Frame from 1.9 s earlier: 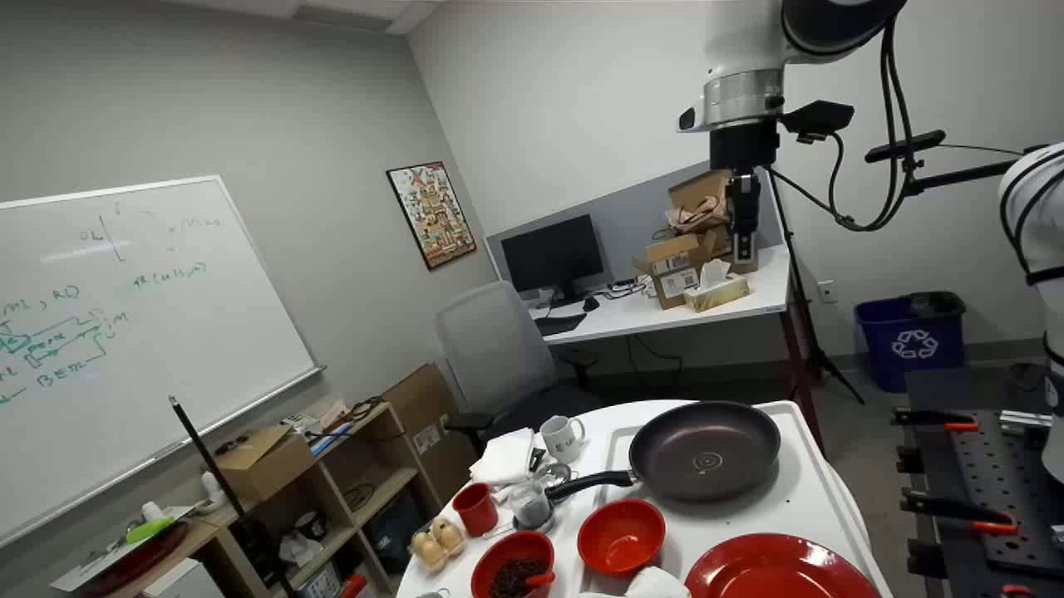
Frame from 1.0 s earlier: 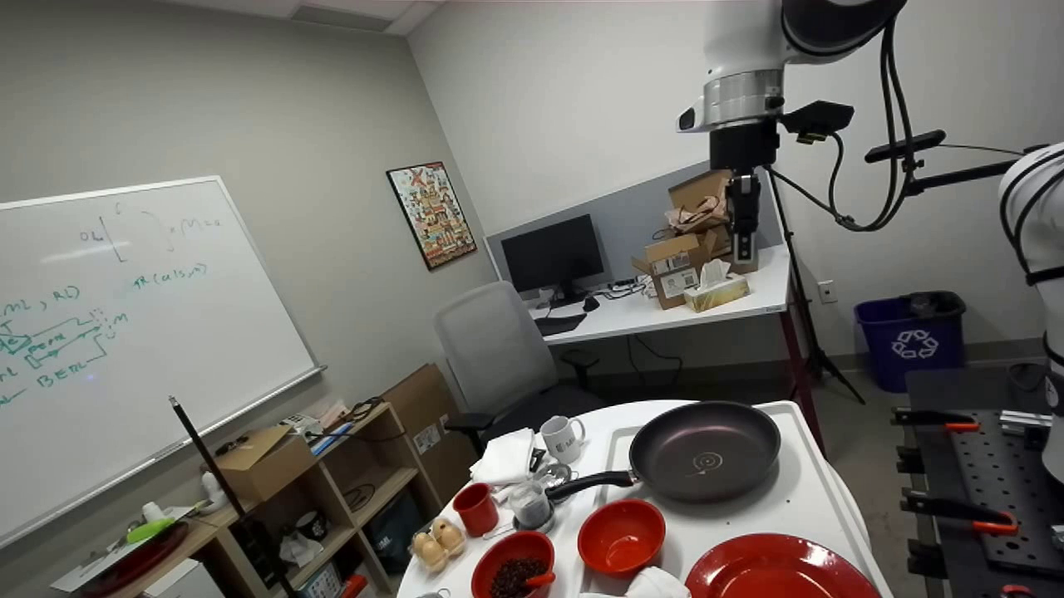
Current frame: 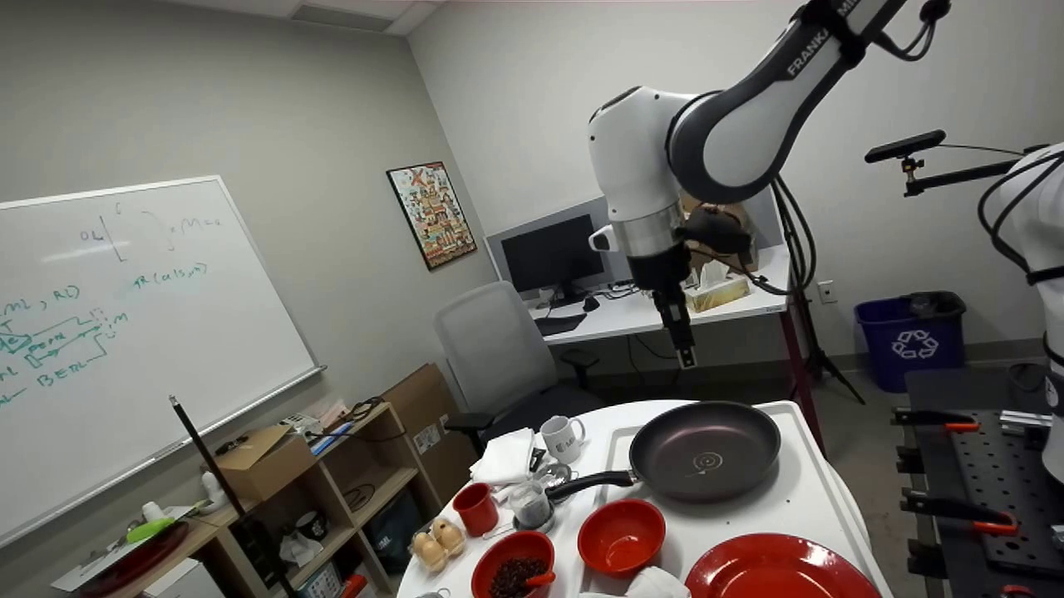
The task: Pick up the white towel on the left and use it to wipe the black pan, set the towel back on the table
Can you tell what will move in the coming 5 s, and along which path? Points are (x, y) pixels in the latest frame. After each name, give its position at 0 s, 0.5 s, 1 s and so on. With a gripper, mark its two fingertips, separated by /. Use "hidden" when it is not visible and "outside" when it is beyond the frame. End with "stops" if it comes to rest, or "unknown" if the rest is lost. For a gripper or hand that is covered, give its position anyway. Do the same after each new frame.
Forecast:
gripper: (676, 332)/(687, 363) (633, 384)/(646, 419) (628, 446)/(646, 483) (632, 489)/(656, 527) (628, 484)/(648, 522) (628, 508)/(646, 546) (642, 540)/(665, 580) (650, 554)/(679, 595) (646, 562)/outside (633, 566)/outside (631, 577)/outside

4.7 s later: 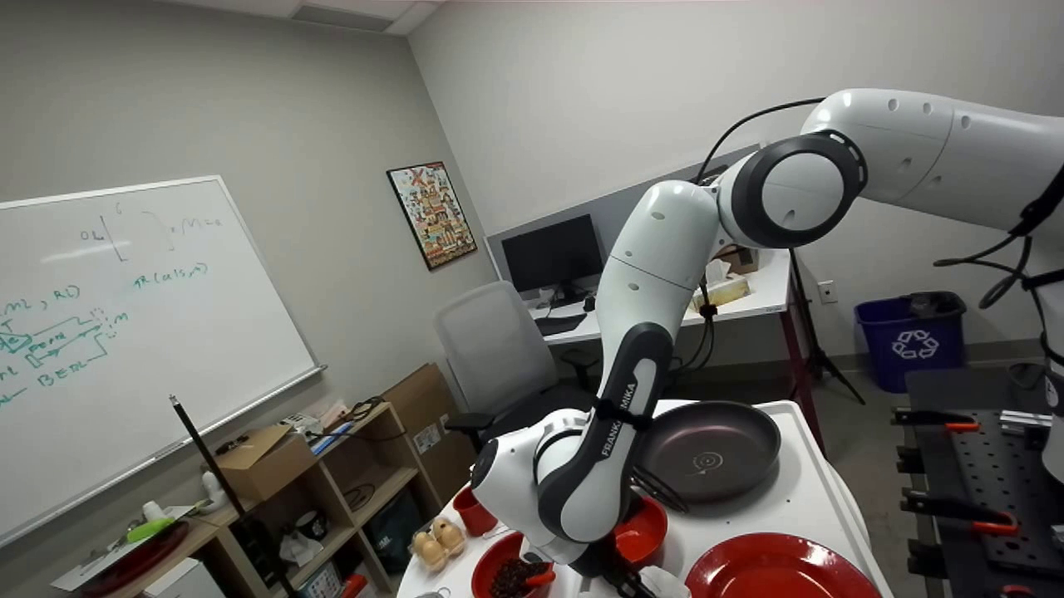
white towel: (645, 591) (645, 591) (645, 591) (645, 591) (645, 591) (645, 593) (628, 595) (565, 559) (587, 487) (632, 440) (680, 423)
gripper: (632, 570)/outside (628, 580)/outside (623, 591)/outside (620, 593)/outside outside outside outside (578, 559)/(581, 567) (594, 470)/(594, 477) (648, 424)/(645, 429) (698, 413)/(693, 416)

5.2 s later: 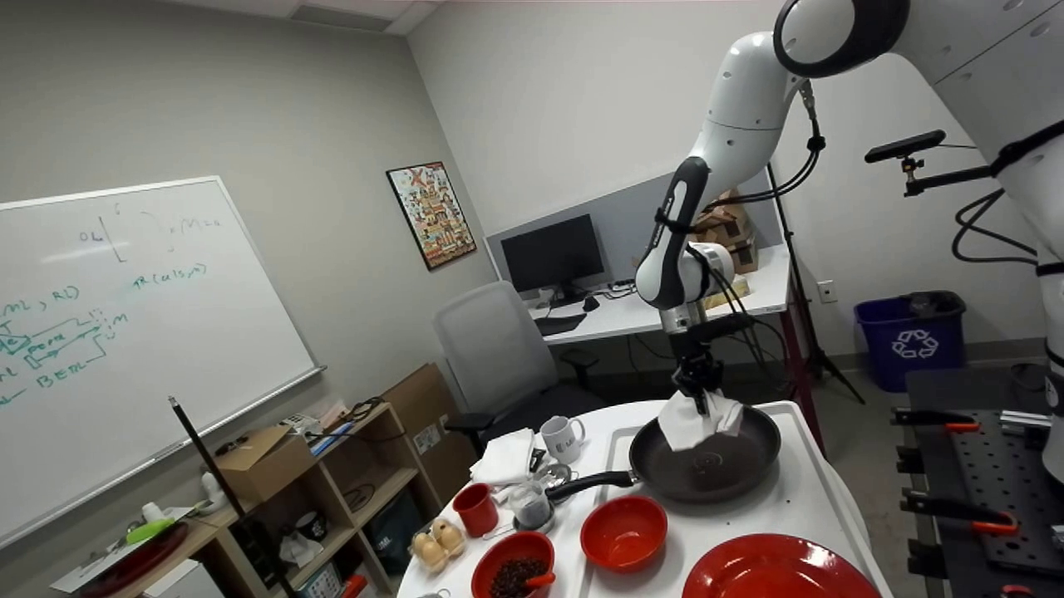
white towel: (698, 419) (715, 442) (731, 466) (736, 475) (728, 473) (718, 471) (713, 470) (706, 469) (690, 465) (677, 456) (664, 448)
gripper: (712, 413)/(706, 415) (730, 434)/(724, 437) (747, 469)/(742, 473) (749, 474)/(744, 478) (745, 471)/(740, 474) (730, 471)/(724, 475) (730, 472)/(724, 475) (724, 471)/(718, 475) (704, 468)/(698, 471) (681, 458)/(675, 461) (664, 450)/(658, 452)

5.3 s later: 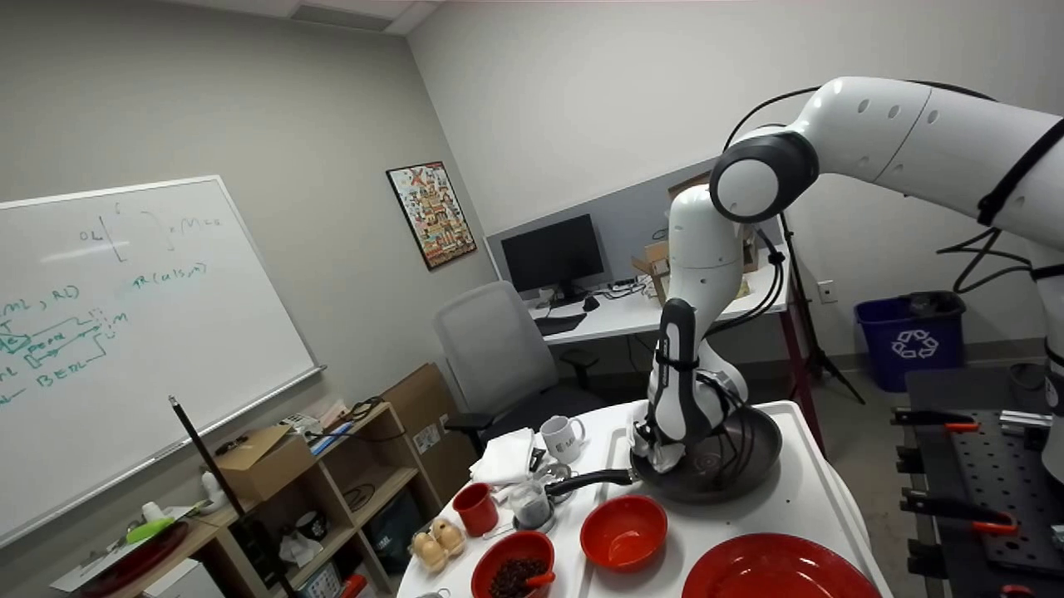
white towel: (655, 442) (633, 423) (611, 404) (635, 405) (690, 419) (733, 434) (714, 448) (679, 460) (647, 487) (630, 526) (633, 566)
gripper: (658, 446)/(652, 447) (629, 426)/(623, 427) (613, 402)/(607, 402) (623, 405)/(616, 405) (706, 428)/(699, 430) (744, 429)/(738, 432) (727, 444)/(722, 449) (693, 459)/(689, 465) (658, 480)/(654, 487) (640, 512)/(635, 519) (643, 550)/(640, 559)

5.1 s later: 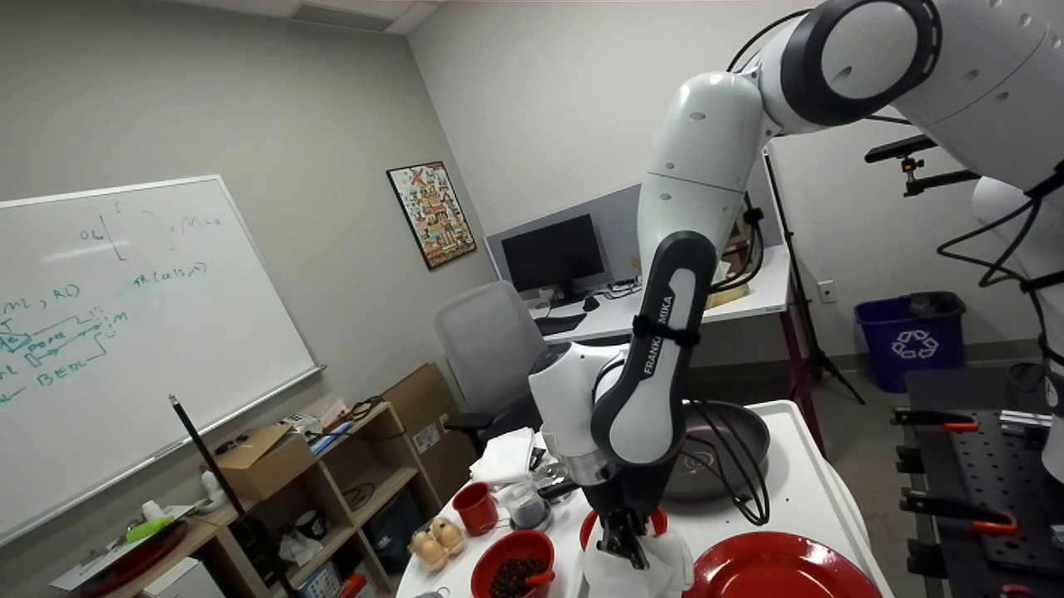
white towel: (633, 571) (648, 593) (648, 595) (649, 595) (652, 595) (650, 596) (642, 596) (621, 596) (612, 596) stops
gripper: (645, 555)/(641, 564) (658, 585)/(656, 595) (658, 586)/(656, 596) (659, 586)/(656, 596) (660, 583)/outside outside outside outside outside (621, 596)/outside (610, 552)/outside

